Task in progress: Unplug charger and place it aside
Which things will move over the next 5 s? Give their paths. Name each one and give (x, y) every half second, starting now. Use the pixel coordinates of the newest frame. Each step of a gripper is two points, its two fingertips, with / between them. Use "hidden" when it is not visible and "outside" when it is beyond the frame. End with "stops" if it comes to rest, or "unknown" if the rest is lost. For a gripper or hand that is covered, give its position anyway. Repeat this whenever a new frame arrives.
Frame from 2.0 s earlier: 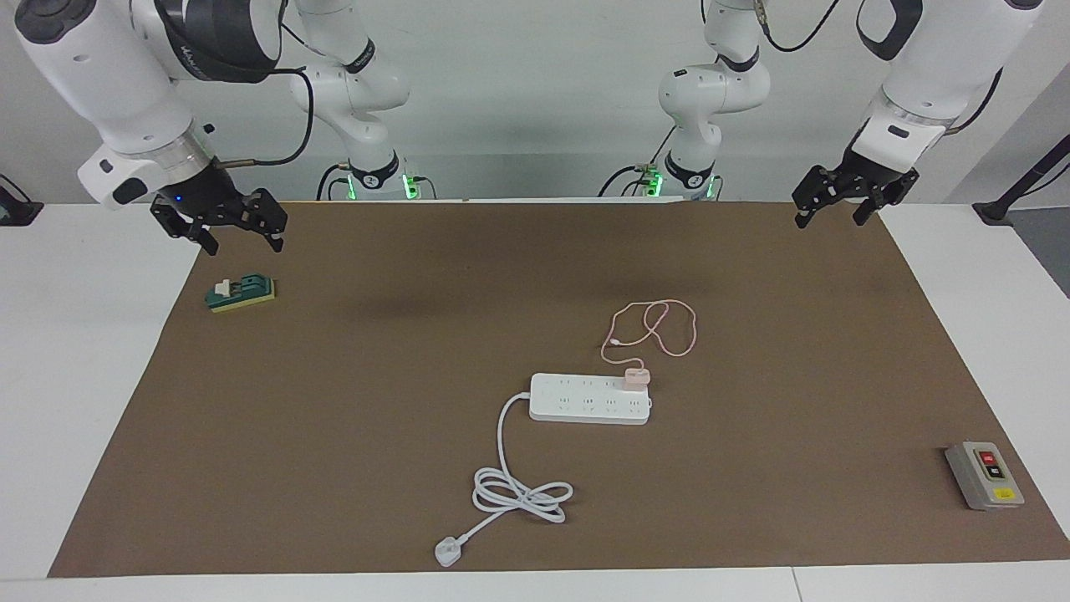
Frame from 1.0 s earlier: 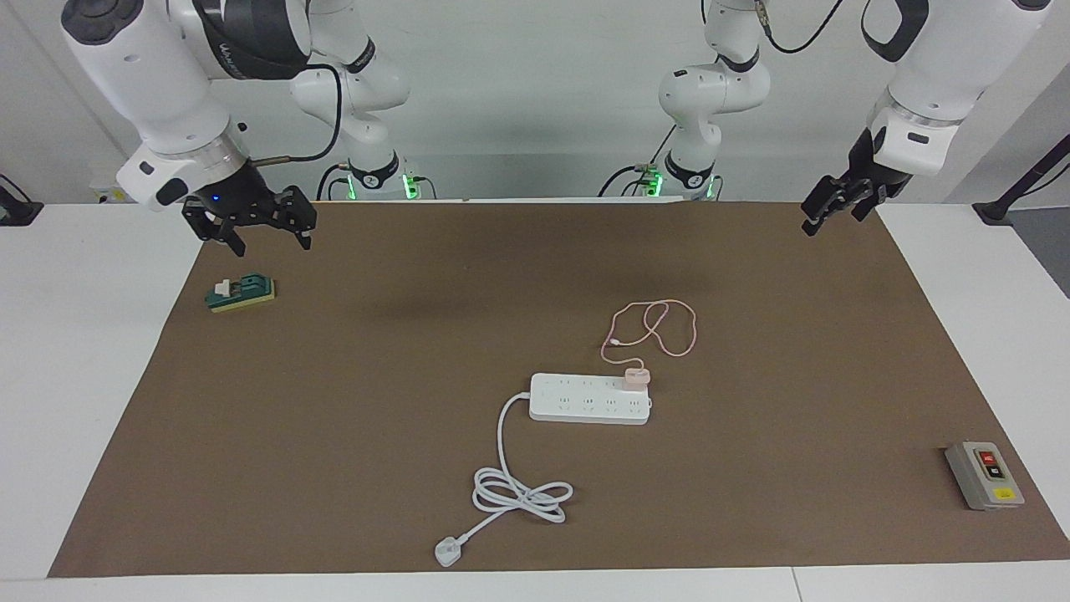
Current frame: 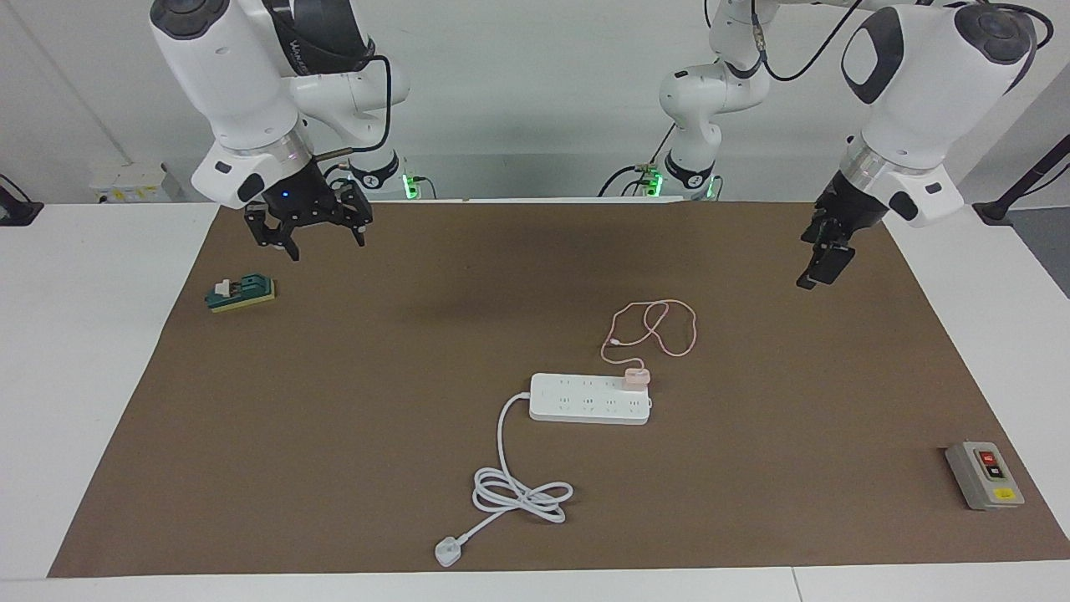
robot's left gripper: (792, 302)/(788, 258) (727, 337)/(720, 290) (690, 359)/(683, 313) (667, 369)/(662, 324) (648, 377)/(647, 332) (645, 379)/(646, 335) (644, 384)/(645, 339) (644, 387)/(645, 343) (645, 392)/(646, 347) (651, 403)/(650, 359) (646, 402)/(644, 357)
robot's right gripper: (328, 260)/(387, 243) (374, 276)/(429, 257) (440, 291)/(485, 296) (503, 298)/(529, 320) (522, 298)/(539, 327) (505, 312)/(544, 317) (498, 339)/(543, 311) (499, 367)/(527, 327) (520, 367)/(532, 323) (537, 392)/(538, 349) (540, 402)/(538, 361)

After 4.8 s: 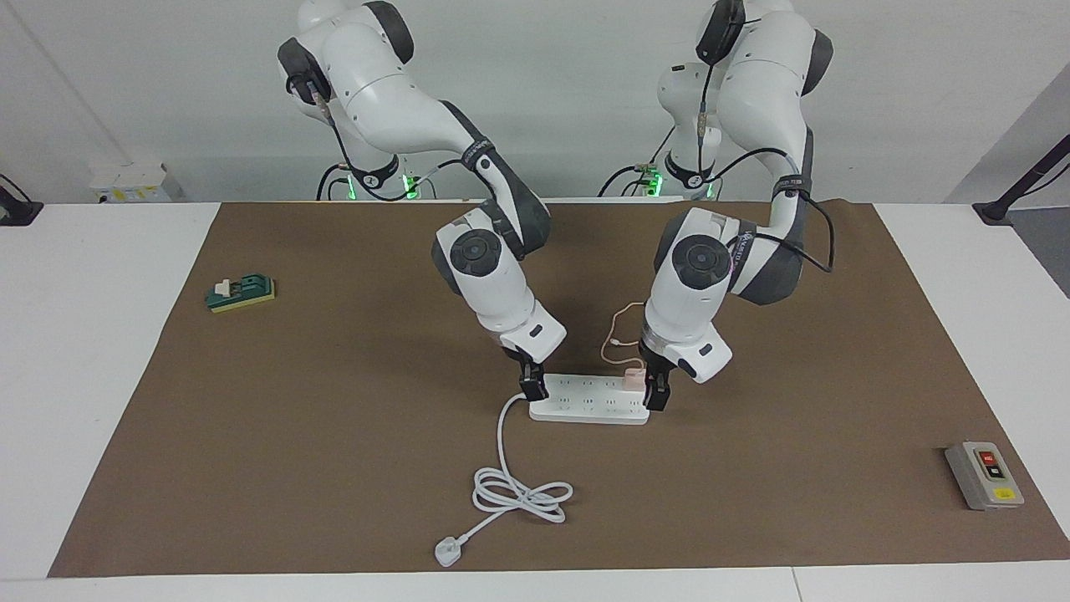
pink charger with cable: (637, 378) (637, 378) (637, 378) (637, 378) (637, 378) (637, 378) (637, 378) (637, 378) (637, 378) (637, 377) (679, 290)
robot's left gripper: (650, 403)/(649, 358) (639, 399)/(636, 355) (635, 398)/(633, 355) (633, 398)/(632, 355) (636, 400)/(634, 357) (637, 400)/(635, 357) (636, 399)/(634, 360) (635, 389)/(634, 375) (635, 389)/(634, 375) (635, 388)/(635, 374) (685, 290)/(684, 274)
robot's right gripper: (543, 398)/(542, 356) (542, 407)/(539, 366) (546, 414)/(542, 374) (549, 419)/(545, 379) (557, 414)/(552, 373) (547, 418)/(544, 377) stops

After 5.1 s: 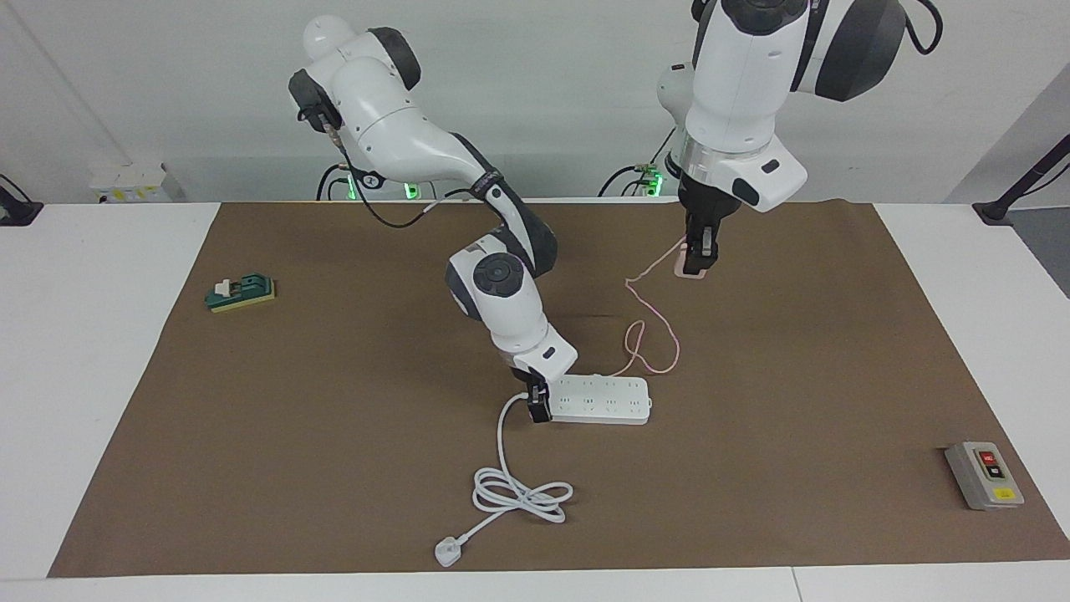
pink charger with cable: (690, 266) (757, 274) (825, 282) (860, 303) (827, 305) (799, 287) (771, 286) (770, 306) (772, 313) (762, 321) (764, 318)
robot's left gripper: (694, 272)/(693, 257) (750, 278)/(757, 264) (827, 282)/(843, 276) (859, 300)/(871, 303) (822, 306)/(828, 313) (794, 280)/(799, 289) (768, 280)/(772, 289) (764, 305)/(768, 315) (771, 310)/(775, 319) (776, 304)/(784, 323) (795, 299)/(807, 326)
robot's right gripper: (547, 417)/(545, 379) (548, 418)/(546, 377) (542, 411)/(540, 369) (493, 383)/(496, 338) (390, 366)/(418, 321) (311, 307)/(363, 276) (267, 268)/(329, 255) (267, 244)/(329, 240) (256, 252)/(315, 253) (259, 238)/(320, 237) (257, 240)/(318, 240)

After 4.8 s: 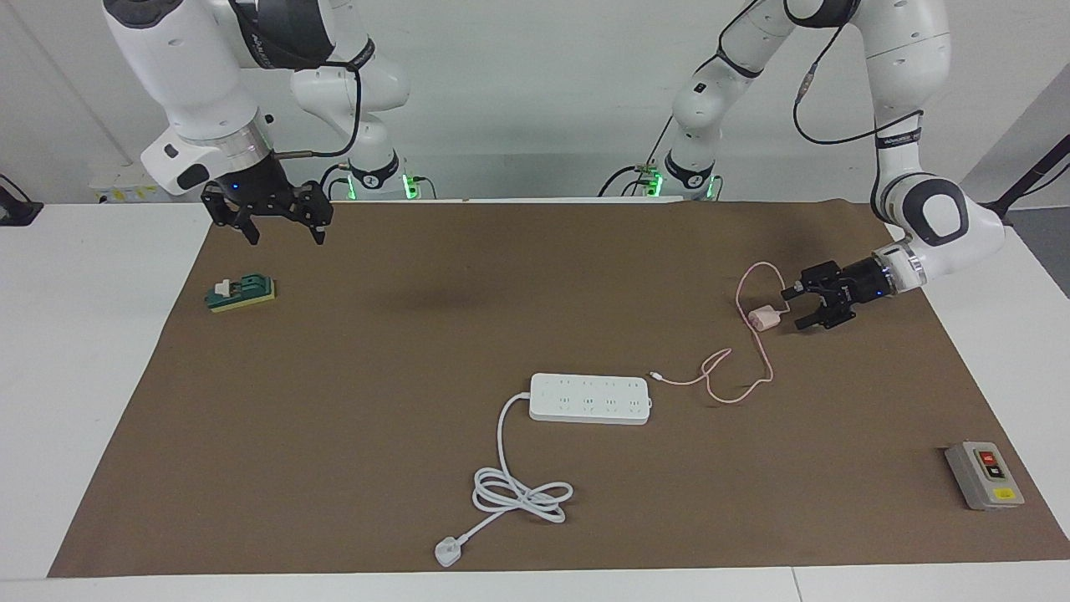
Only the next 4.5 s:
robot's left gripper: (786, 299)/(798, 326) (832, 285)/(846, 308) (860, 239)/(886, 239) (904, 204)/(954, 186) (882, 228)/(934, 211) (880, 206)/(935, 192) (828, 212)/(885, 208) (828, 237)/(885, 235) (831, 248)/(887, 245) (836, 242)/(892, 239)
robot's right gripper: (258, 240)/(319, 239) (255, 242)/(315, 242) (238, 242)/(297, 244) (193, 241)/(253, 242) stops

